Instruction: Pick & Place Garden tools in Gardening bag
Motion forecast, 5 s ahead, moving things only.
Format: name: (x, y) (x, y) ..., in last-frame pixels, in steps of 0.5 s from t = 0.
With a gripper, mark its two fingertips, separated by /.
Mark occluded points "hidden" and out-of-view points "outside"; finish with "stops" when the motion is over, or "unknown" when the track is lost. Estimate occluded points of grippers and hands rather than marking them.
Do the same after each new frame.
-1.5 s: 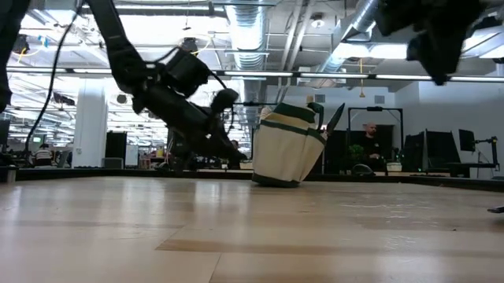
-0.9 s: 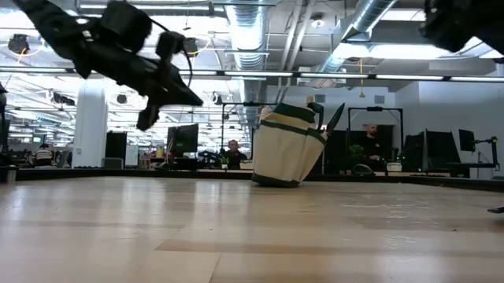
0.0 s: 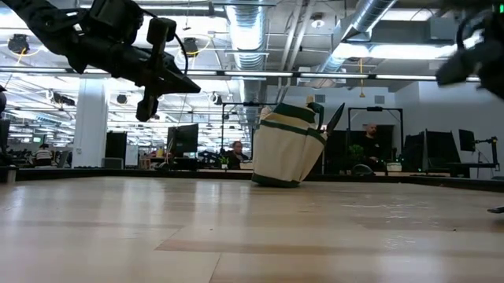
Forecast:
teal-handled pruning shears: (499, 210) (500, 208) (502, 206) (440, 168) (378, 130) (324, 28) hidden hidden hidden hidden hidden
robot's right gripper: outside outside outside outside (383, 138)/(391, 142) (321, 39)/(326, 44) outside outside outside outside outside

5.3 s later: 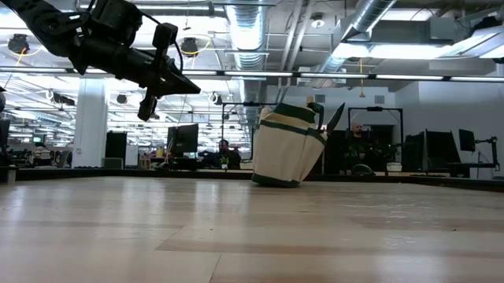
teal-handled pruning shears: hidden hidden hidden (254, 7) (292, 28) (291, 53) (287, 74) (277, 76) (286, 79) (280, 84) (273, 94)
robot's left gripper: (200, 89)/(200, 88) (191, 56)/(191, 56) (158, 47)/(158, 47) (137, 47)/(137, 47) (130, 65)/(130, 65) (130, 65)/(130, 65) (131, 67)/(131, 67) (133, 73)/(133, 73) stops
robot's right gripper: outside outside outside (266, 2)/(270, 7) (295, 31)/(300, 35) (325, 59)/(330, 62) (302, 73)/(307, 74) (283, 61)/(288, 61) (292, 59)/(297, 59) (287, 69)/(292, 70) (275, 76)/(280, 76)

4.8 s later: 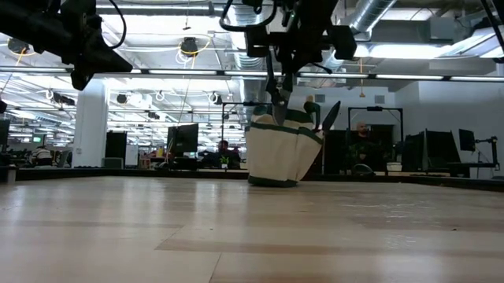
teal-handled pruning shears: (276, 87) (267, 104) (260, 119) (258, 123) (258, 123) (255, 124) stops
robot's left gripper: (133, 72)/(133, 72) (134, 74)/(134, 73) (134, 75)/(134, 74) (135, 74)/(135, 74) (135, 73)/(135, 72) (136, 71)/(136, 71) (140, 62)/(140, 62) (145, 2)/(145, 2) outside (172, 30)/(172, 30) (134, 12)/(134, 12)
robot's right gripper: (284, 71)/(289, 71) (270, 92)/(275, 91) (268, 112)/(273, 111) (265, 122)/(277, 120) (261, 110)/(283, 105) (264, 83)/(287, 82) (281, 37)/(302, 40) outside outside outside outside

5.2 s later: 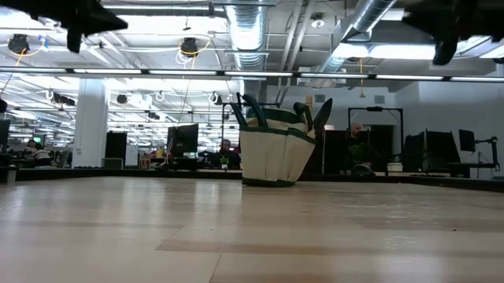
robot's left gripper: (132, 28)/(132, 28) (144, 63)/(144, 63) (145, 88)/(145, 88) (142, 105)/(142, 105) stops
robot's right gripper: (406, 5)/(404, 13) (395, 35)/(395, 36) (392, 62)/(392, 63) (391, 67)/(391, 67) stops

